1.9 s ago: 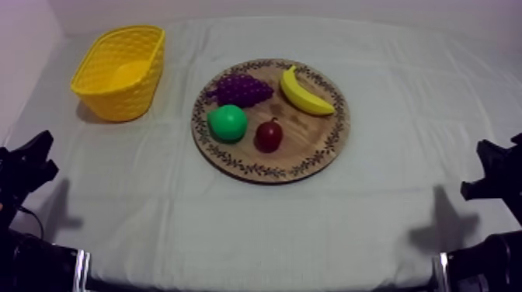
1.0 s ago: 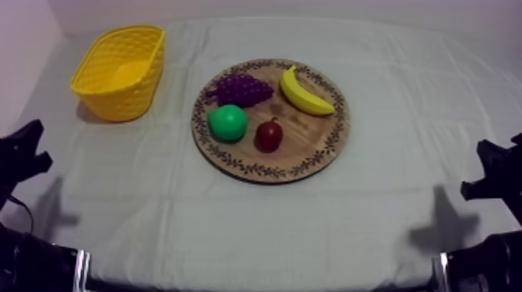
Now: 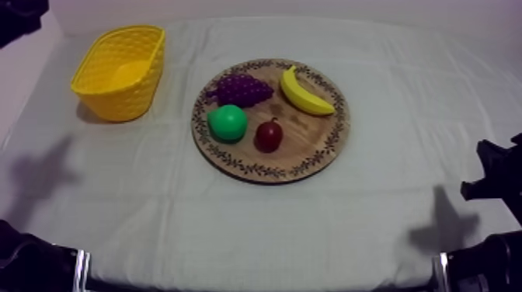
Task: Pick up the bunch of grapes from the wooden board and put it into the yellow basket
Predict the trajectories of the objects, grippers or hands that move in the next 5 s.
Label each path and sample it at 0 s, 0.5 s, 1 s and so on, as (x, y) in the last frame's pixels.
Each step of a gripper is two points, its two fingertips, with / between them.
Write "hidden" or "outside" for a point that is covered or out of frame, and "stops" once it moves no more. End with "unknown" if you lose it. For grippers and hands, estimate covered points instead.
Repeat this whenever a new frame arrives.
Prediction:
robot's left gripper: (41, 5)/(41, 5) outside outside outside (201, 0)/(201, 0) (211, 36)/(211, 36) (211, 49)/(211, 50) (206, 41)/(217, 75) (210, 46)/(224, 82) (226, 57)/(240, 91) (232, 70)/(245, 101)

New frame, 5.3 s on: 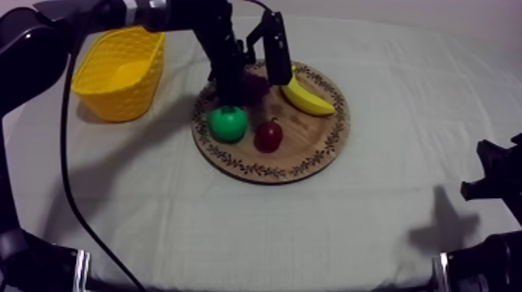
purple bunch of grapes: (239, 89) (239, 90) (238, 85) (228, 79) (205, 73) (182, 68) (108, 68) (95, 36) (105, 48) (116, 60) (123, 64)
robot's left gripper: (232, 75)/(245, 105) (235, 81)/(248, 109) (237, 80)/(249, 106) (226, 67)/(241, 92) (213, 67)/(232, 96) (172, 64)/(197, 91) (96, 66)/(125, 81) (81, 36)/(112, 40) (101, 32)/(131, 32) (103, 62)/(132, 60) (106, 66)/(136, 64)

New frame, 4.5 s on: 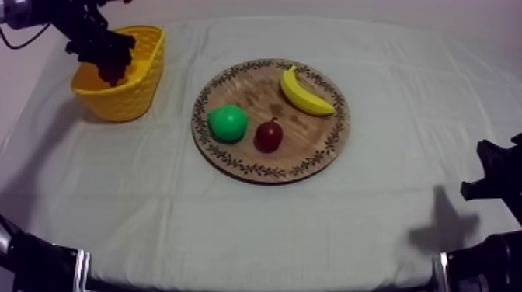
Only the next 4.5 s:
purple bunch of grapes: (116, 60) (123, 64) (130, 68) (137, 72) stops
robot's left gripper: (103, 62)/(132, 60) (106, 66)/(136, 64) (102, 62)/(143, 59) (92, 55)/(124, 52) (67, 80)/(91, 78) (59, 134)/(60, 134) (59, 156)/(59, 156) (45, 138)/(45, 138) (41, 136)/(41, 136) (41, 136)/(41, 136)

